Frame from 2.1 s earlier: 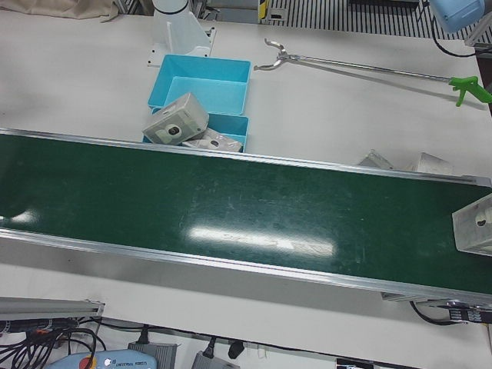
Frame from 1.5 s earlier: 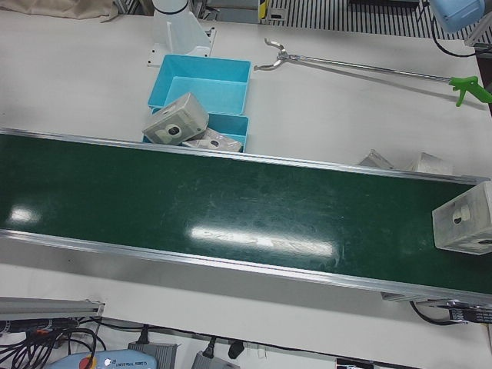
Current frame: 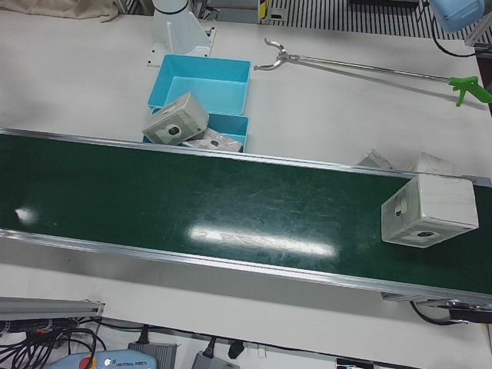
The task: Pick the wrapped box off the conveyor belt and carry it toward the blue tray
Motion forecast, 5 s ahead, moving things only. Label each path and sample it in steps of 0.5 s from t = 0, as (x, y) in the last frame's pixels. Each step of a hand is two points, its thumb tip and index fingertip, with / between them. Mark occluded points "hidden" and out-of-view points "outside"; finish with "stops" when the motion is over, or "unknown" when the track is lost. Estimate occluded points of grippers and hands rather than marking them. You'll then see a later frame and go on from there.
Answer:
wrapped white box: (429, 211) (408, 208) (387, 206) (366, 203) (347, 201) (327, 199) (307, 196) (287, 194) (266, 192) (246, 189) (227, 187)

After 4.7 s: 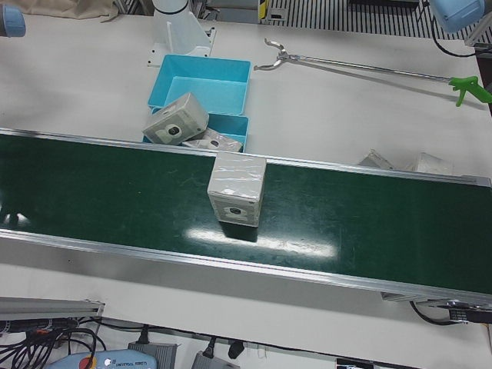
wrapped white box: (237, 188) (218, 186) (199, 184) (181, 182) (163, 180) (144, 178) (126, 177) (109, 175) (92, 172) (75, 170) (59, 168)
five-fingered robot hand: outside outside outside outside outside outside outside outside outside (26, 120)/(3, 191) (38, 122)/(13, 193)

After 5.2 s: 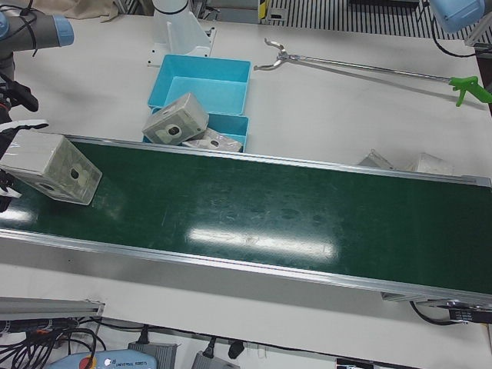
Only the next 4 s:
wrapped white box: (51, 168) (38, 166) (39, 122) (40, 77) (73, 73) (116, 80) (134, 105) (150, 131) (151, 132)
wrapped white box: (176, 121) (176, 121) (176, 121) (176, 121) (176, 121) (176, 121) (171, 120) (166, 118) (166, 118)
five-fingered robot hand: (48, 124)/(21, 195) (60, 141)/(32, 201) (56, 103)/(40, 159) (52, 64)/(48, 116) (82, 60)/(77, 106) (122, 65)/(113, 107) (124, 62)/(113, 119) (126, 59)/(113, 132) outside

